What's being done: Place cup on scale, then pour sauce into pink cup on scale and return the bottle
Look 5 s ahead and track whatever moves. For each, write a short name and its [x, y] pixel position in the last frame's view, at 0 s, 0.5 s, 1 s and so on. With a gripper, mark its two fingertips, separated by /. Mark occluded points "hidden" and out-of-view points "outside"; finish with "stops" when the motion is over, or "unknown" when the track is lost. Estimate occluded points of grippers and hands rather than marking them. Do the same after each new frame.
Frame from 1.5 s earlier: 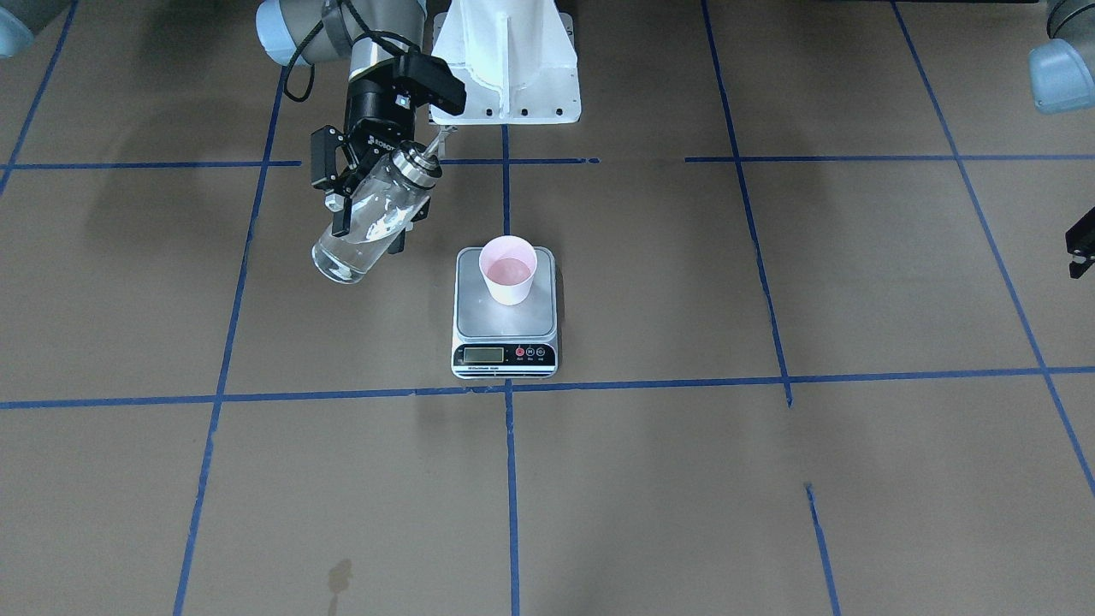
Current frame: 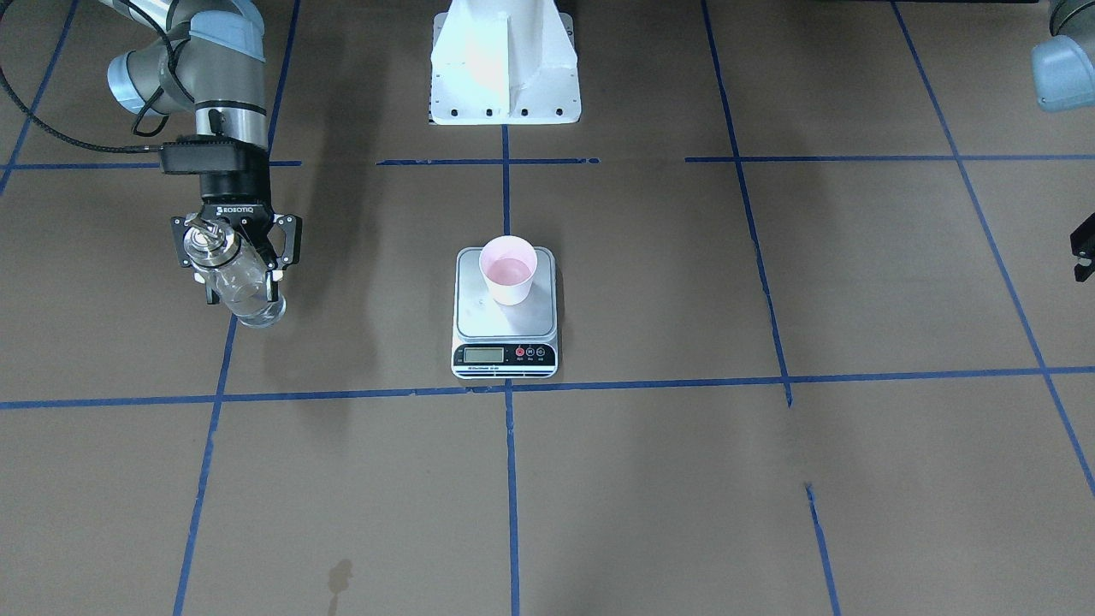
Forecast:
clear glass bottle with metal spout: [236, 272] [215, 282] [194, 293] [194, 293] [199, 292] [203, 291] stops
robot's right gripper: [269, 299]/[216, 301] [228, 314]/[177, 313] [223, 321]/[173, 320] [228, 319]/[178, 319] [233, 317]/[184, 317] [238, 314]/[184, 315] [245, 309]/[175, 310] [247, 306]/[177, 308] [251, 300]/[182, 302] [242, 280]/[172, 283] [234, 247]/[163, 251]

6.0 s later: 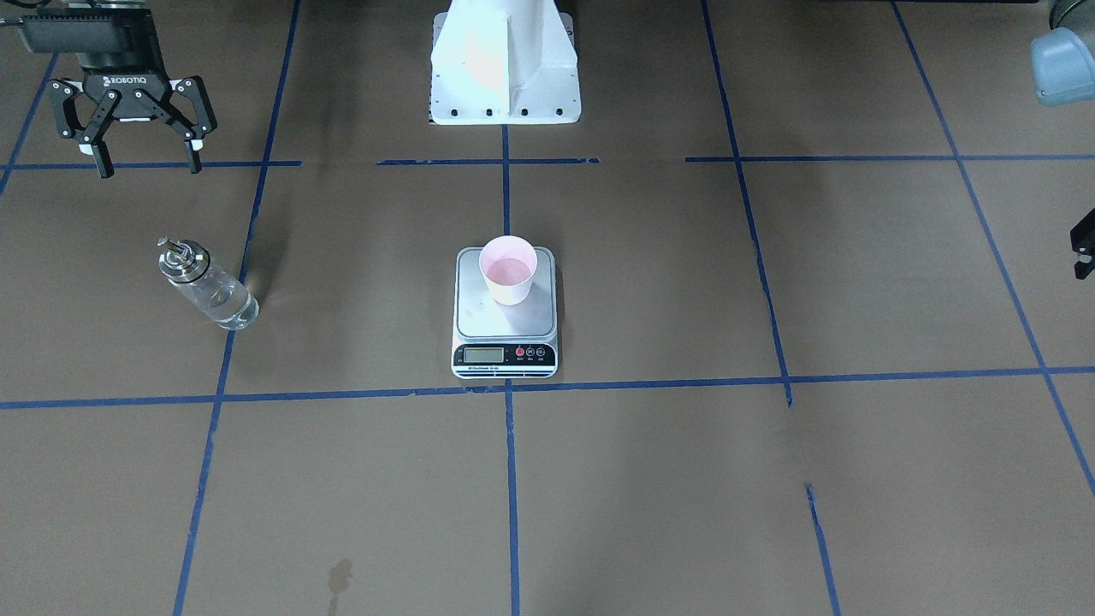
robot's left gripper: outside/[1082, 263] outside/[1081, 263] outside/[1081, 262] outside/[1083, 260] outside outside outside outside stops
robot's right gripper: [194, 171]/[112, 174] [105, 203]/[11, 210] outside outside outside outside outside outside outside outside outside

